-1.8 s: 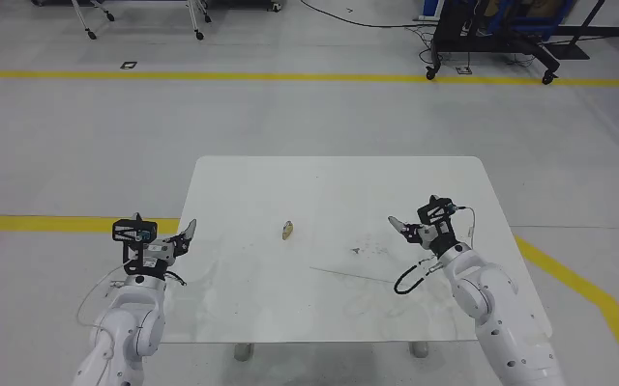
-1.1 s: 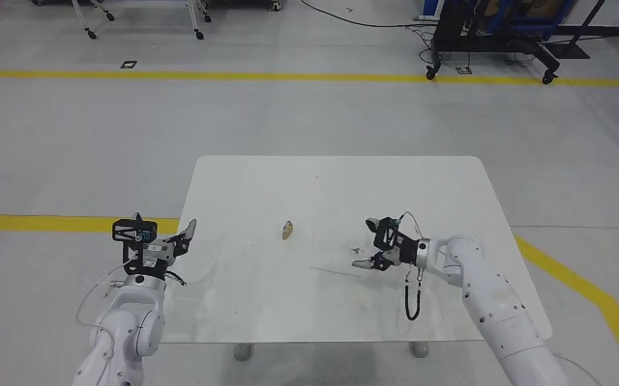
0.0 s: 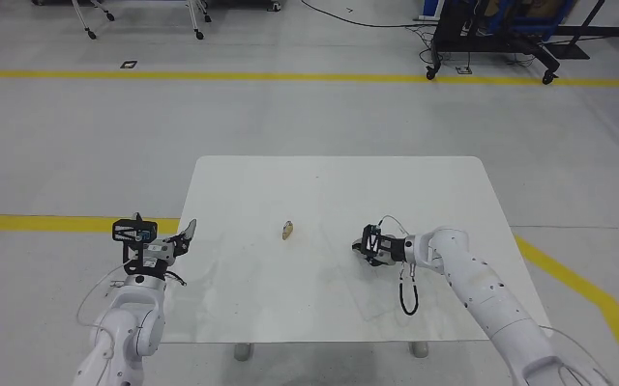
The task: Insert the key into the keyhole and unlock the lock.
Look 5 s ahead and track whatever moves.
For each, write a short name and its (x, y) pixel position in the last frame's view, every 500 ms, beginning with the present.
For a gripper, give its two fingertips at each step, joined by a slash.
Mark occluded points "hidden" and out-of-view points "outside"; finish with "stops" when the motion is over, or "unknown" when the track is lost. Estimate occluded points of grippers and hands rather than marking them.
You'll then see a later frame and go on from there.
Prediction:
small silver key: (355, 248) (353, 248) (350, 241) (348, 234) (344, 229) (335, 223) (319, 214) (310, 211) (306, 212) (302, 213) (300, 212)
robot's left gripper: (140, 214)/(203, 221) (140, 214)/(203, 221) (140, 214)/(203, 221) (140, 214)/(203, 221) (140, 214)/(203, 221) (159, 212)/(215, 219) (267, 207)/(268, 225) (287, 209)/(284, 221) (298, 213)/(299, 217) stops
robot's right gripper: (352, 250)/(352, 250) (351, 251)/(351, 251) (350, 241)/(351, 240) (353, 235)/(353, 234) (342, 219)/(342, 219) (340, 222)/(340, 221) (320, 204)/(320, 203) (310, 202)/(310, 202) (307, 205)/(307, 205) (300, 208)/(300, 208) (299, 206)/(299, 206)

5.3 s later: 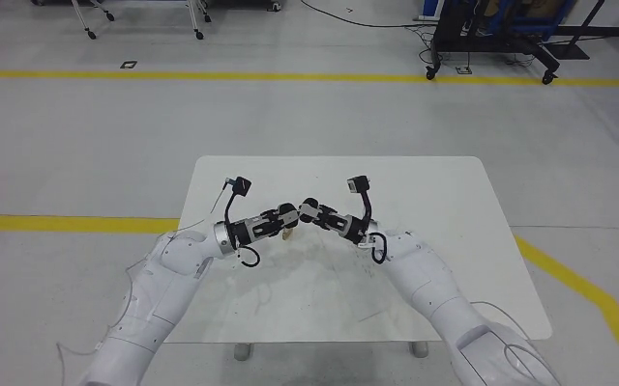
small silver key: (300, 211) (299, 211) (299, 211) (300, 213) (301, 214) (301, 214) (301, 214) (302, 216) (308, 226) (312, 236) (311, 237)
robot's left gripper: (302, 214)/(302, 214) (302, 214)/(302, 214) (302, 214)/(302, 214) (302, 213)/(302, 213) (301, 213)/(302, 213) (296, 211)/(304, 219) (303, 215)/(303, 215) (303, 216)/(303, 216) (307, 229)/(307, 229) (310, 240)/(310, 240) (310, 241)/(310, 241)
robot's right gripper: (298, 206)/(298, 206) (299, 205)/(299, 205) (299, 205)/(298, 205) (306, 203)/(304, 203) (303, 205)/(303, 205) (303, 205)/(303, 205) (303, 205)/(303, 205) (309, 207)/(304, 205) (329, 225)/(332, 209) (316, 238)/(320, 227) (313, 237)/(316, 228)

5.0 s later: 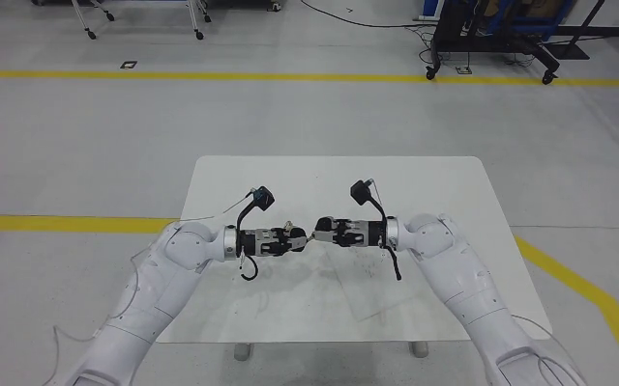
small silver key: (311, 237) (311, 237) (315, 236) (339, 224) stops
brass padlock: (287, 231) (287, 231) (287, 231) hidden (287, 231) (287, 231) (287, 231) (288, 229) (290, 226) (293, 222) (295, 214)
robot's left gripper: (310, 241)/(310, 241) (310, 240)/(310, 240) (309, 237)/(309, 237) (286, 213)/(305, 236) (267, 208)/(298, 246) (265, 209)/(297, 248) (275, 213)/(300, 248) (288, 221)/(300, 236) (290, 226)/(292, 228) (293, 221)/(293, 222) (300, 217)/(300, 217)
robot's right gripper: (313, 237)/(316, 228) (311, 236)/(311, 235) (313, 235)/(313, 235) (345, 221)/(345, 221) stops

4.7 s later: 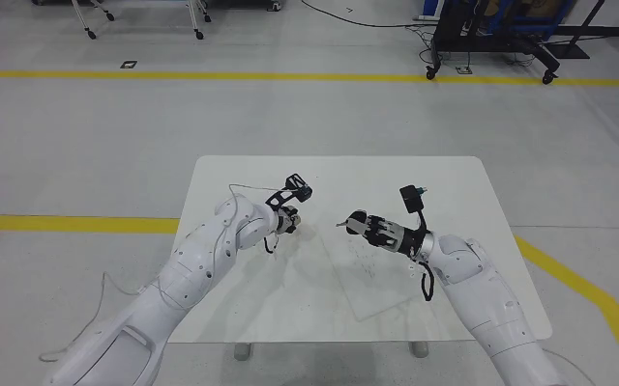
small silver key: (342, 224) (342, 224) (342, 217) (341, 201) (341, 185) (337, 174) (327, 185) (324, 191) (327, 190) (341, 202) (342, 202)
brass padlock: (294, 220) (296, 210) (301, 205) (309, 208) (316, 211) (320, 210) (318, 209) (309, 210) (307, 203) (311, 199) (315, 208)
robot's left gripper: (297, 219)/(297, 219) (304, 204)/(304, 204) (303, 203)/(303, 203) (303, 195)/(303, 195) (312, 204)/(312, 204) (318, 206)/(318, 206) (317, 204)/(316, 204) (313, 201)/(313, 201) (315, 196)/(315, 195) stops
robot's right gripper: (346, 221)/(346, 221) (346, 221)/(346, 221) (346, 218)/(346, 218) (347, 185)/(347, 185) (361, 171)/(361, 172) (341, 171)/(341, 171) (330, 180)/(330, 180) (322, 192)/(322, 192) (328, 187)/(328, 187) (354, 195)/(353, 195) (352, 195)/(352, 194)

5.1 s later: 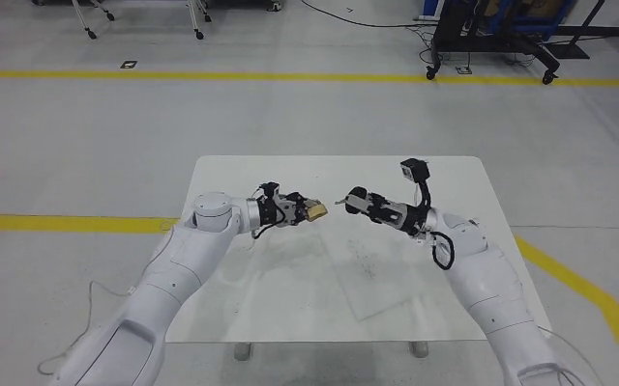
small silver key: (341, 202) (338, 224) (330, 228) (324, 230) (321, 231) (319, 232) (319, 232) (319, 232) (320, 232) (322, 210) (317, 210)
brass padlock: (315, 210) (313, 223) (314, 224) (313, 228) (312, 229) (312, 229) (312, 228) (313, 228) (314, 228) (314, 203) (309, 198)
robot's left gripper: (322, 205)/(322, 204) (321, 220)/(321, 220) (321, 221)/(321, 221) (321, 225)/(321, 225) (321, 227)/(321, 226) (321, 227)/(321, 226) (321, 227)/(321, 227) (321, 227)/(321, 226) (321, 225)/(321, 225) (319, 192)/(319, 191) (315, 188)/(315, 188)
robot's right gripper: (345, 198)/(345, 198) (338, 223)/(338, 223) (328, 229)/(329, 229) (320, 237)/(320, 236) (323, 230)/(323, 229) (318, 234)/(318, 234) (318, 239)/(318, 239) (318, 238)/(318, 237) (321, 251)/(322, 217) (333, 262)/(342, 200) (326, 263)/(332, 212)

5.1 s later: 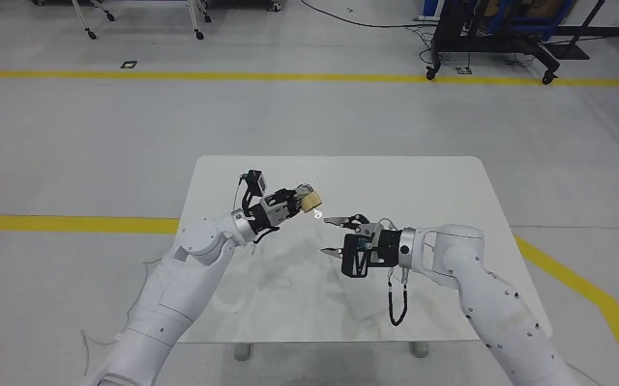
small silver key: (316, 211) (312, 205) (308, 198) (305, 194) (305, 195) (305, 196) (305, 196) (305, 196) (303, 207) (318, 229) (330, 247)
brass padlock: (309, 198) (305, 193) (301, 187) (297, 185) (297, 186) (297, 187) (297, 187) (296, 187) (299, 192) (314, 215) (327, 234)
robot's left gripper: (315, 188)/(315, 188) (318, 193)/(318, 192) (309, 181)/(309, 181) (300, 173)/(299, 173) (301, 176)/(301, 176) (300, 176)/(300, 176) (301, 177)/(301, 177) (301, 176)/(301, 175) (304, 179)/(304, 178) (320, 197)/(320, 197) (333, 223)/(333, 223)
robot's right gripper: (322, 255)/(326, 217) (317, 228)/(317, 227) (314, 241)/(317, 218) (313, 241)/(331, 182) (306, 214)/(311, 196) (306, 207)/(310, 189) (305, 195)/(306, 194) (307, 195)/(307, 195) (309, 224)/(334, 171) (314, 226)/(345, 166) (377, 223)/(422, 171)

